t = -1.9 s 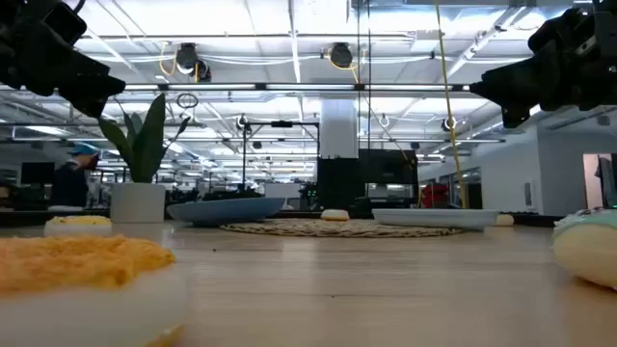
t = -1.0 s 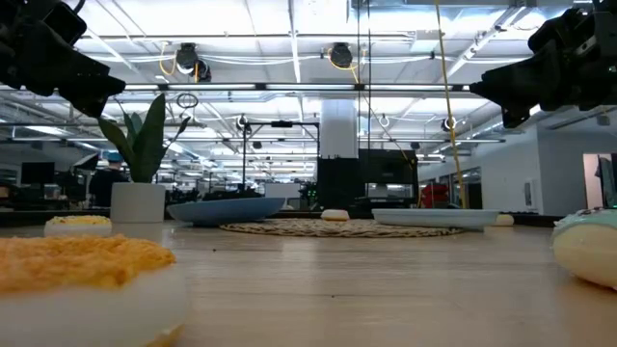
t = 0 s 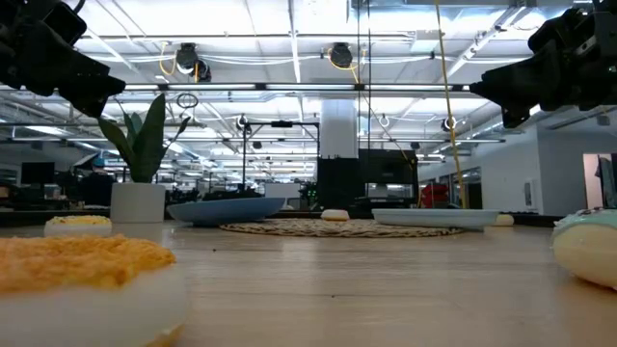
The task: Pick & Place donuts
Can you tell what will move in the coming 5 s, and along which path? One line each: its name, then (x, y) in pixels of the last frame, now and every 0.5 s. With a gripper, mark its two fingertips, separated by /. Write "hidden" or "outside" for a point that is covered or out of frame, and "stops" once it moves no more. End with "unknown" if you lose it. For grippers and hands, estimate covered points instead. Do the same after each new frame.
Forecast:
robot's right gripper: (478, 80)/(473, 88) (478, 80)/(473, 88) (478, 80)/(473, 88) (478, 76)/(473, 85) (462, 82)/(464, 88) (457, 127)/(475, 125) (489, 194)/(509, 187) (484, 206)/(504, 201) stops

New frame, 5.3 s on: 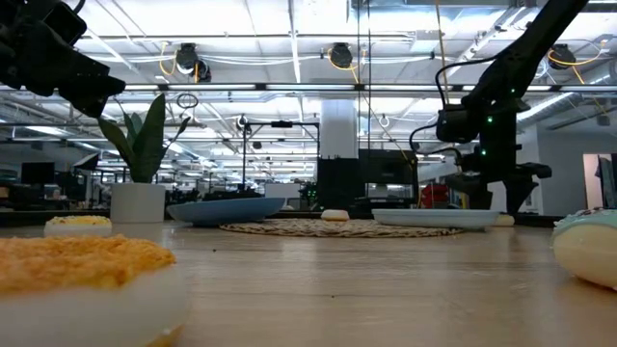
small cream-iced donut: (499, 220) (499, 220) (499, 220) (477, 198) (440, 161) (418, 145) (417, 147) (443, 177) (467, 205) (462, 208) hidden
robot's right gripper: (484, 211)/(507, 205) (486, 212)/(508, 206) (491, 212)/(504, 208) (478, 197)/(490, 195) (434, 151)/(444, 155) (412, 132)/(417, 138) (410, 126)/(413, 133) (445, 176)/(450, 177) (464, 195)/(468, 194) (455, 191)/(464, 191) (431, 168)/(438, 180)

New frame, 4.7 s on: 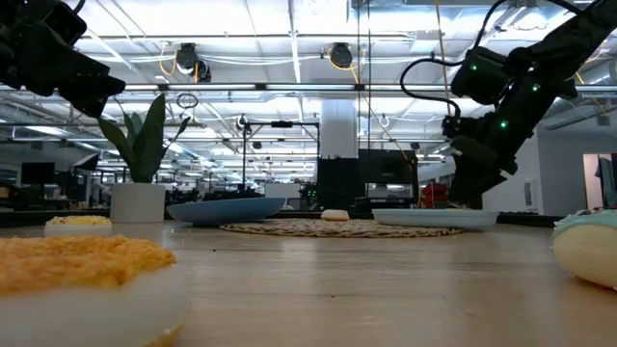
robot's right gripper: (449, 188)/(460, 189) (431, 138)/(433, 162) (534, 104)/(538, 148) (612, 143)/outside outside outside outside outside outside outside (584, 198)/(592, 204)

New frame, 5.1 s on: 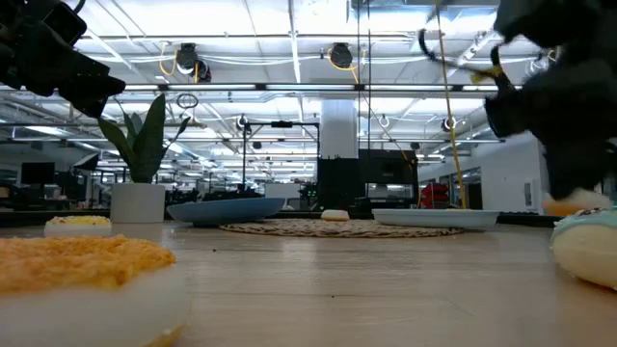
white-iced donut: (577, 203) (484, 116) (451, 53) (437, 11) (441, 29) (461, 59) (456, 49) (471, 48) (493, 52) stops
robot's right gripper: (559, 179)/(566, 191) (463, 72)/(456, 101) (435, 9)/(415, 36) outside (430, 13)/(433, 23) (451, 50)/(465, 51) (440, 33)/(450, 36) (463, 35)/(472, 41) (488, 43)/(497, 50) (486, 41)/(490, 52) (500, 4)/(487, 27)

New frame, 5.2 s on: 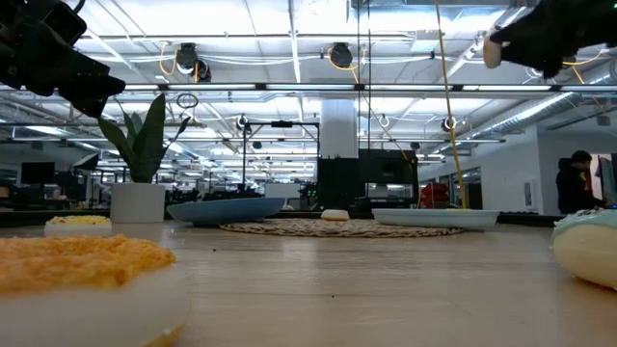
white-iced donut: (492, 51) (499, 45) (459, 52) (411, 130) (433, 187) (453, 204) (454, 207) hidden hidden hidden hidden
robot's right gripper: (487, 31)/(486, 45) (497, 30)/(508, 37) (447, 20)/(458, 25) (394, 129)/(402, 133) (418, 171)/(425, 176) (446, 195)/(453, 197) (441, 194)/(450, 197) (437, 171)/(447, 178) (445, 110)/(453, 124) (441, 66)/(445, 86) (408, 53)/(411, 76)

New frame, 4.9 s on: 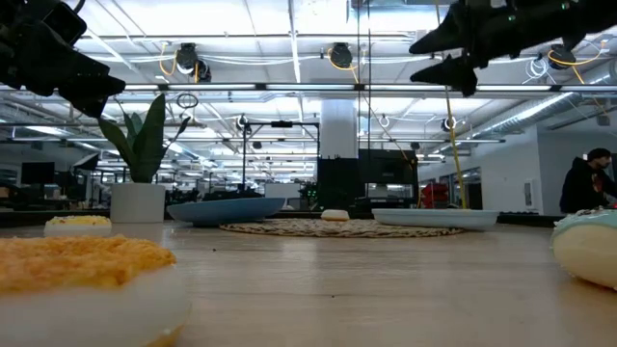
robot's right gripper: (409, 46)/(412, 69) (419, 63)/(418, 87) (427, 72)/(426, 90) (395, 113)/(405, 121) (343, 145)/(354, 151) (335, 189)/(351, 193) (333, 206)/(349, 207) (332, 210)/(349, 212) stops

